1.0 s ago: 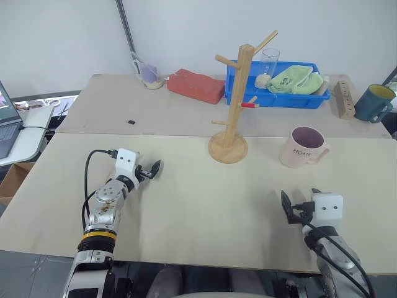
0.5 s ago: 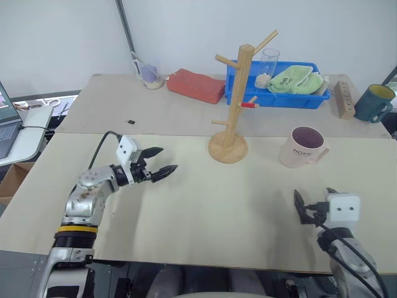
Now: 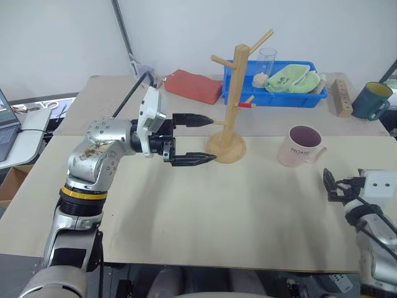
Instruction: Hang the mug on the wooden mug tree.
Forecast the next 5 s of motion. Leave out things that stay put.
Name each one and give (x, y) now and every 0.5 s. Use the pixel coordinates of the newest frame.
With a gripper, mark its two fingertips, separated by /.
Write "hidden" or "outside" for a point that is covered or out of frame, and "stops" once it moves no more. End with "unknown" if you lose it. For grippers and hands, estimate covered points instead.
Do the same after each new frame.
pink HOME mug: (300, 146) (299, 145) (299, 145) (298, 145) (298, 152) (289, 152) (257, 135) (252, 127) (243, 125) (238, 127) (234, 128)
left gripper: (216, 157)/(214, 121) (218, 161)/(216, 126) (221, 165)/(220, 129) (221, 165)/(220, 128) (220, 165)/(218, 129) (216, 158)/(213, 123) (205, 128)/(194, 99) (205, 132)/(194, 102) (205, 133)/(193, 103) stops
right gripper: (325, 168)/(359, 169) (308, 160)/(338, 159) (309, 157)/(339, 156) (309, 154)/(330, 152) (313, 155)/(318, 151) (305, 145)/(308, 141) (272, 118)/(274, 114) (268, 111)/(270, 107) (258, 110)/(260, 106) (251, 112)/(253, 108) (248, 114)/(252, 107)

